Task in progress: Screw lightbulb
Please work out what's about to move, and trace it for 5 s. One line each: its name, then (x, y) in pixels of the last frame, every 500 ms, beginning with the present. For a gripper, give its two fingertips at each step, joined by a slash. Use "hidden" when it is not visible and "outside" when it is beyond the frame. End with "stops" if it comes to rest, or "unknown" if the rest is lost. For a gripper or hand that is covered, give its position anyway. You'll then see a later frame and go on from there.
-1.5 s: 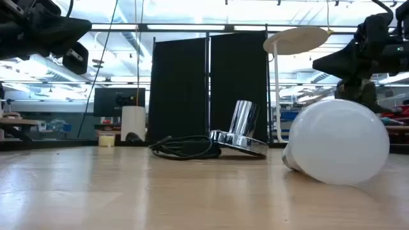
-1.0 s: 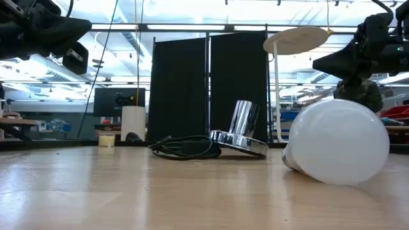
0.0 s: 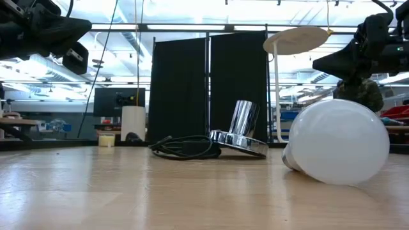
white light bulb: (337, 142) (337, 142) (337, 142) (337, 142) (337, 142) (337, 142) (337, 142) (337, 142) (337, 142) (320, 142) (251, 142)
robot's left gripper: (91, 33)/(91, 33) (91, 33)/(91, 33) (91, 33)/(91, 33) (91, 33)/(91, 33) (91, 13)/(91, 13) (99, 21)/(99, 21) (116, 29)/(113, 23) (117, 14)/(110, 8) (113, 13)/(107, 6) (113, 24)/(107, 17) (112, 32)/(106, 26)
robot's right gripper: (312, 64)/(312, 67) (312, 65)/(312, 67) (312, 64)/(312, 67) (312, 65)/(312, 67) (314, 46)/(313, 49) (330, 22)/(325, 28) (315, 1)/(311, 8) (298, 2)/(298, 10) outside/(320, 37) (327, 56)/(327, 105) (278, 25)/(282, 60)

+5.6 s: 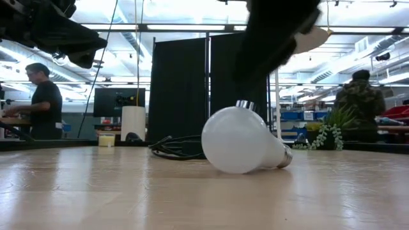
white light bulb: (243, 141) (280, 141) (316, 141) (313, 141) (329, 142) (337, 142) (330, 141) (314, 141) (295, 141) (293, 141) (303, 141)
robot's left gripper: (107, 50)/(99, 44) (104, 61)/(97, 57) (102, 67)/(96, 61) (106, 67)/(100, 62) (106, 67)/(100, 62) (106, 67)/(99, 62) (110, 68)/(106, 64) (144, 52)/(142, 48) (173, 65)/(173, 62) (175, 66)/(175, 62) (176, 56)/(177, 50)
robot's right gripper: (238, 78)/(239, 92) (252, 4)/(232, 43) outside/(236, 28) (310, 55)/(268, 91) (389, 128)/(356, 126) (382, 68)/(363, 71) (368, 70)/(365, 71) (351, 80)/(352, 81) (321, 90)/(320, 89) (319, 100)/(305, 98) (307, 105)/(294, 104)

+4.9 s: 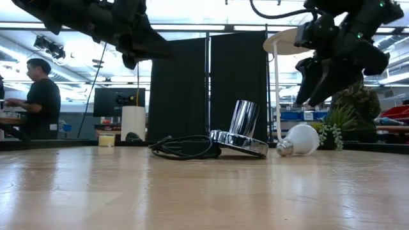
white light bulb: (299, 141) (320, 141) (327, 141) (326, 141) (326, 141) (325, 141) (323, 141) (308, 127) (299, 63) (298, 60) (290, 59)
robot's left gripper: (175, 61)/(177, 56) (172, 52)/(174, 44) (171, 56)/(172, 48) (170, 59)/(171, 51) (170, 59)/(170, 50) (170, 58)/(170, 49) (171, 57)/(171, 48) (198, 104)/(200, 100) (218, 118)/(226, 120) (233, 124)/(247, 124) (238, 130)/(249, 132)
robot's right gripper: (310, 105)/(297, 104) (327, 118)/(311, 121) (329, 123)/(310, 122) (320, 140)/(305, 135) (326, 148)/(312, 144) (318, 155)/(307, 150) (313, 153)/(305, 149) (300, 142)/(289, 137) (294, 79)/(282, 79) (291, 75)/(276, 79) (284, 75)/(271, 80)

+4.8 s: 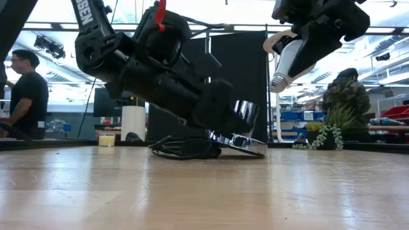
white light bulb: (294, 63) (283, 52) (285, 53) (287, 53) (288, 55) (287, 57) (285, 60) (285, 60) (286, 57) (287, 54) (289, 51)
chrome lamp base with black cord: (240, 131) (245, 126) (252, 118) (259, 109) (262, 105) (260, 108) (257, 110) (257, 111) (259, 108) (262, 105) (265, 102)
robot's left gripper: (238, 131)/(251, 132) (246, 124)/(255, 124) (262, 102)/(270, 101) (263, 102)/(271, 100) (263, 103)/(270, 101) (262, 104)/(270, 102) (260, 104)/(268, 103) (260, 103)/(267, 103) (261, 101)/(269, 100) (264, 98)/(273, 96) (267, 98)/(274, 95)
robot's right gripper: (289, 75)/(275, 80) (277, 63)/(264, 70) (285, 55)/(271, 63) (293, 64)/(277, 71) (282, 71)/(267, 78) (275, 76)/(266, 82) (264, 73)/(268, 85) (263, 69)/(269, 86) (269, 60)/(270, 80) (281, 61)/(269, 74) (286, 67)/(265, 71)

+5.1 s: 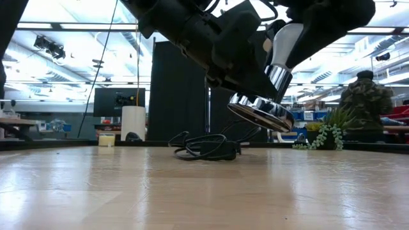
white light bulb: (289, 50) (292, 51) (295, 52) (298, 52) (305, 128) (304, 140) (312, 141) stops
chrome lamp base with black cord: (266, 102) (267, 101) (268, 100) (270, 99) (248, 121) (244, 122) (240, 114) (202, 89) (165, 65) (135, 49) (153, 88)
robot's left gripper: (267, 98)/(275, 95) (267, 98)/(275, 95) (270, 98)/(277, 94) (270, 98)/(277, 94) (250, 121)/(255, 119) (246, 118)/(253, 118) (246, 124)/(253, 125) (198, 120)/(201, 120) (166, 59)/(168, 55) (136, 46)/(140, 48) (157, 96)/(160, 99)
robot's right gripper: (289, 67)/(266, 71) (299, 67)/(266, 65) (303, 70)/(264, 62) (300, 66)/(264, 57) (318, 76)/(299, 78) (304, 95)/(308, 95) (303, 106)/(308, 107) (303, 105)/(308, 107) (297, 98)/(300, 102) (297, 97)/(299, 101) (295, 94)/(297, 99)

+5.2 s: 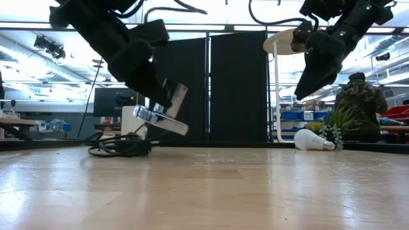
white light bulb: (312, 141) (312, 141) (312, 141) (312, 141) (312, 141) (310, 141) (312, 141) (305, 138) (291, 123) (275, 122) (269, 139)
chrome lamp base with black cord: (164, 110) (184, 133) (188, 136) (191, 137) stops
potted succulent plant: (327, 130) (327, 130) (327, 130) (327, 130) (327, 130) (327, 130) (327, 130) (339, 130) (349, 133) stops
robot's left gripper: (170, 110)/(173, 111) (188, 133)/(193, 134) (195, 133)/(201, 134) (193, 133)/(201, 134) (195, 116)/(203, 115) (196, 117)/(203, 114) (194, 119)/(202, 116) (194, 119)/(202, 116) (195, 117)/(203, 115) (203, 107)/(211, 103) (204, 105)/(212, 101)
robot's right gripper: (296, 95)/(298, 99) (300, 98)/(301, 102) (304, 119)/(310, 117) (306, 130)/(316, 126) (308, 142)/(319, 137) (297, 150)/(306, 145) (299, 151)/(307, 149) (292, 150)/(296, 149) (276, 130)/(277, 132) (265, 124)/(263, 127) (254, 114)/(252, 118)

